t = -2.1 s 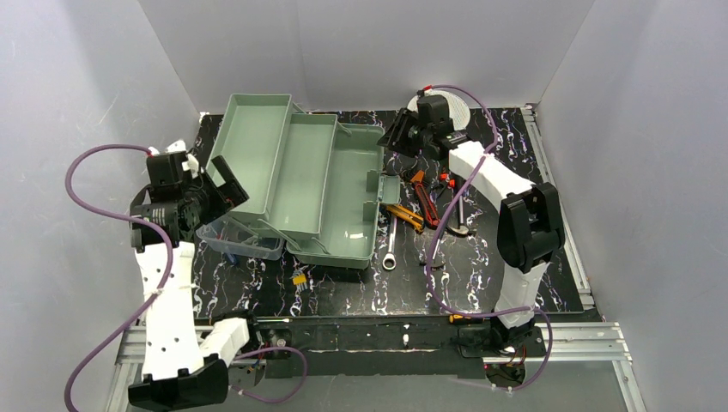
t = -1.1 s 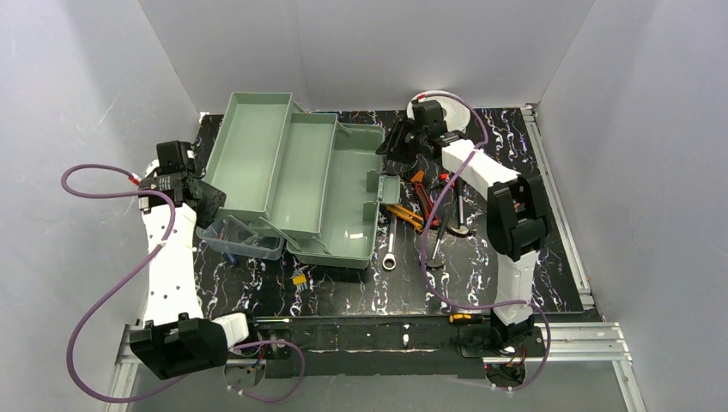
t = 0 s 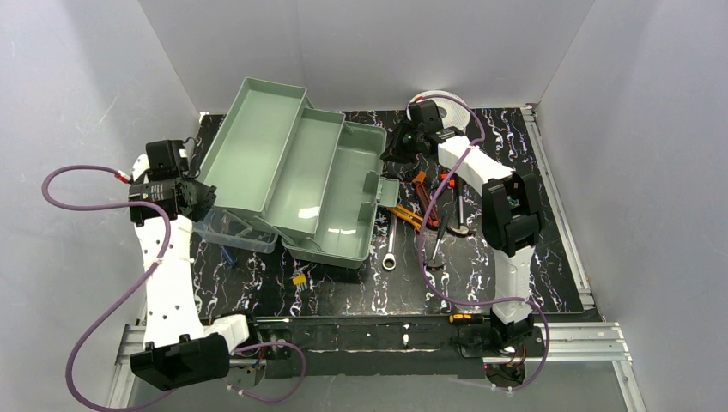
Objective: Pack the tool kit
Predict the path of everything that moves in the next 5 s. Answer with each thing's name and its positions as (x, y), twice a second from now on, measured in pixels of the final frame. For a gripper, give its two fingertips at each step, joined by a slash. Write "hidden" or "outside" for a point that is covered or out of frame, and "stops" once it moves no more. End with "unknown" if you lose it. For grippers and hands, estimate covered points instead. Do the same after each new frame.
robot's left gripper: (211, 203)/(211, 202) (210, 192)/(210, 191) (212, 200)/(212, 199) (200, 204)/(202, 201) (194, 204)/(216, 174) (198, 204)/(226, 179) (200, 249)/(223, 223) (238, 254)/(238, 254) (256, 249)/(256, 249) (267, 239)/(267, 239) (250, 230)/(251, 229)
robot's right gripper: (381, 157)/(382, 157) (381, 160)/(382, 161) (381, 158)/(382, 159) (372, 155)/(373, 156) (365, 143)/(366, 143) (368, 128)/(377, 133) (379, 132)/(390, 137) (380, 140)/(391, 145) (377, 145)/(388, 151) (394, 176)/(411, 181) (388, 212)/(408, 206)

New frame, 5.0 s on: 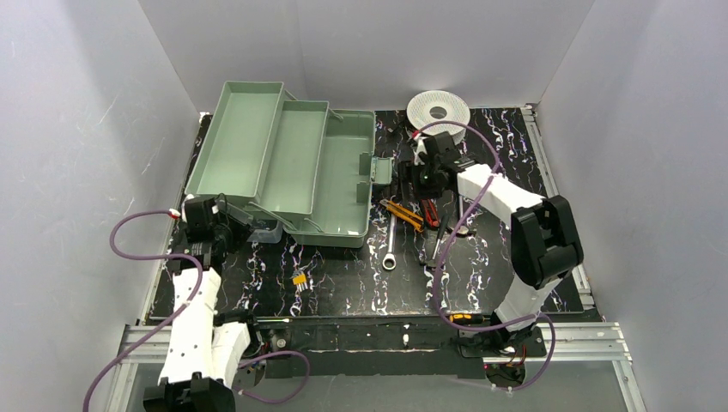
orange utility knife: (404, 215) (407, 219) (409, 220) (382, 191) (334, 156) (312, 166) (292, 177) stops
robot's left gripper: (254, 228)/(254, 228) (238, 232)/(241, 229) (222, 239)/(248, 219) (204, 259)/(232, 232) (188, 272)/(214, 242) (184, 287)/(203, 254) (192, 298)/(198, 264) (177, 298)/(184, 266) (182, 299)/(191, 276) (192, 284)/(192, 282) (179, 241)/(179, 239)
robot's right gripper: (394, 200)/(415, 198) (391, 219)/(409, 212) (400, 212)/(409, 209) (387, 189)/(396, 188) (319, 142)/(328, 144) (295, 135)/(317, 143) (303, 126)/(326, 133) (306, 123)/(328, 130) (328, 113)/(346, 125) (353, 98)/(367, 110) (349, 107)/(363, 119)

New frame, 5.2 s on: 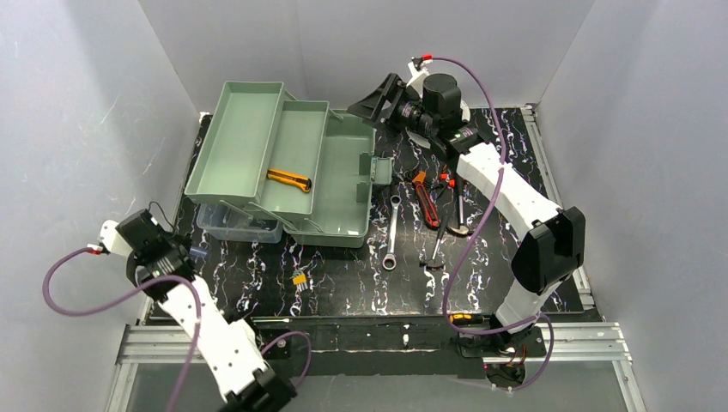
blue-handled screwdriver: (188, 248) (190, 176) (247, 156) (297, 146) (304, 149) stops
red and black utility knife: (427, 204) (427, 204) (427, 204) (427, 204) (427, 204) (427, 204) (427, 204) (427, 204) (433, 204) (433, 194) (409, 189)
robot's left gripper: (179, 244)/(180, 242) (192, 179)/(194, 177) (288, 148)/(291, 147) (300, 144)/(303, 144) (297, 144)/(316, 143) (306, 136)/(339, 136) (296, 180)/(328, 181) (294, 204)/(323, 212) (299, 214)/(325, 230) stops
robot's right gripper: (349, 107)/(363, 118) (354, 116)/(370, 125) (386, 153)/(406, 159) (412, 202)/(434, 206) (425, 218)/(451, 224) (418, 196)/(442, 199) (419, 207)/(442, 209) (423, 213)/(435, 214) (428, 205)/(441, 206) (422, 196)/(434, 198) (393, 193)/(402, 195)

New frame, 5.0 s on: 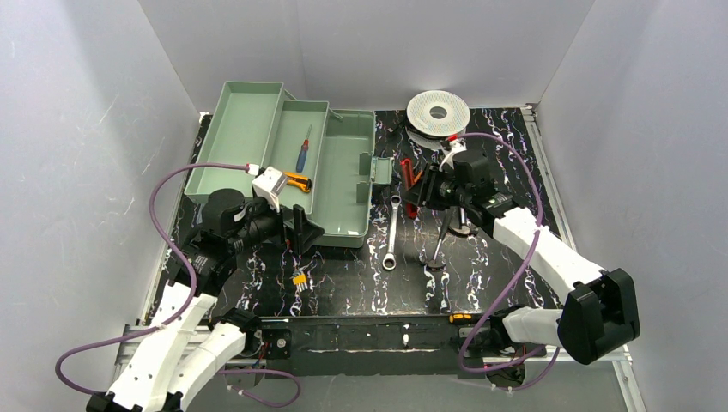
red and black utility knife: (409, 189) (387, 187) (368, 188) (360, 195) (336, 183) hidden hidden hidden hidden hidden (229, 160)
robot's left gripper: (299, 212)/(324, 229) (313, 211)/(337, 217) (342, 193)/(362, 196) (353, 187)/(361, 188) (344, 186)/(347, 186) (249, 131)/(253, 132) (234, 139)/(237, 139) (231, 138)/(267, 143) (251, 149)/(288, 152) (282, 185)/(310, 193) (294, 197)/(319, 209)
robot's right gripper: (403, 196)/(413, 198) (378, 187)/(386, 189) (363, 201)/(371, 200) (356, 209)/(365, 207) (352, 210)/(367, 205) (373, 201)/(391, 197) (408, 213)/(430, 215) (435, 230)/(456, 238) (435, 226)/(452, 233) (441, 231)/(445, 233) (442, 226)/(442, 227)

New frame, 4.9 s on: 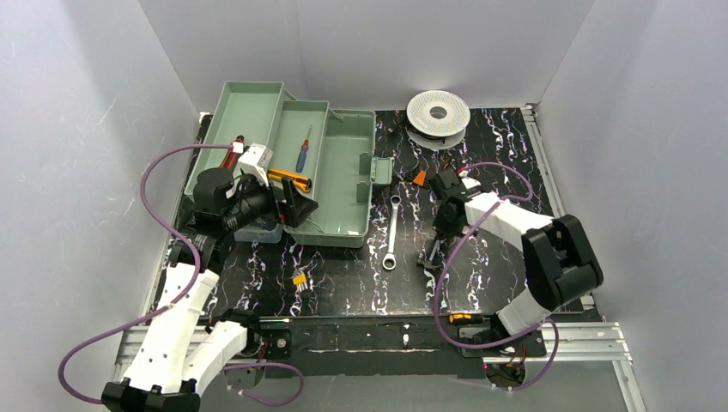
small claw hammer: (436, 244) (426, 240) (417, 238) (418, 238) (416, 237) (408, 230) (393, 207) (370, 198) (347, 190) (332, 207) (331, 208)
robot's right gripper: (442, 233)/(443, 233) (437, 219)/(439, 220) (421, 220)/(440, 228) (421, 220)/(436, 226) (428, 228)/(430, 228) (411, 211)/(412, 211) (376, 160)/(377, 160) (347, 155)/(348, 156) (341, 171)/(350, 172) (347, 173)/(366, 175) (395, 197)/(415, 199)

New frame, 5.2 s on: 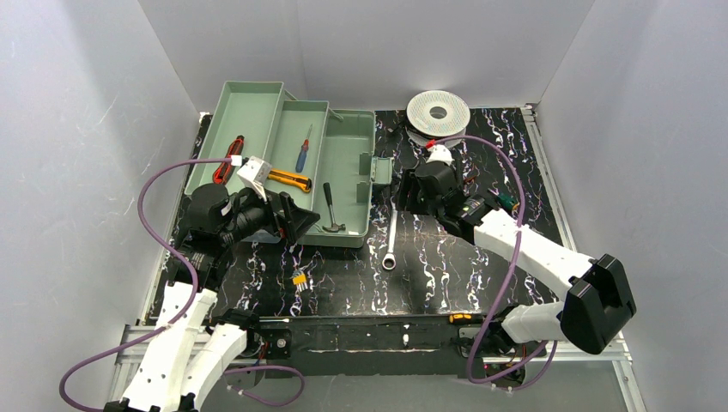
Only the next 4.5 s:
long black-handled claw hammer: (461, 192) (461, 192) (462, 191) (462, 193) (462, 197) (437, 190) (405, 199) (389, 213) hidden (342, 182)
robot's left gripper: (296, 199)/(319, 215) (297, 200)/(321, 214) (298, 200)/(321, 214) (300, 200)/(323, 213) (302, 201)/(325, 212) (336, 195)/(360, 203) (374, 184)/(395, 192) (388, 184)/(389, 184) (354, 141)/(356, 143) (351, 149)/(353, 150)
robot's right gripper: (395, 197)/(415, 199) (449, 201)/(471, 208) (456, 201)/(474, 208) (457, 204)/(459, 205) (461, 207)/(462, 207) (427, 191)/(428, 191) (393, 217)/(393, 217) (381, 226)/(382, 225) (387, 212)/(403, 204) (422, 212)/(439, 212)

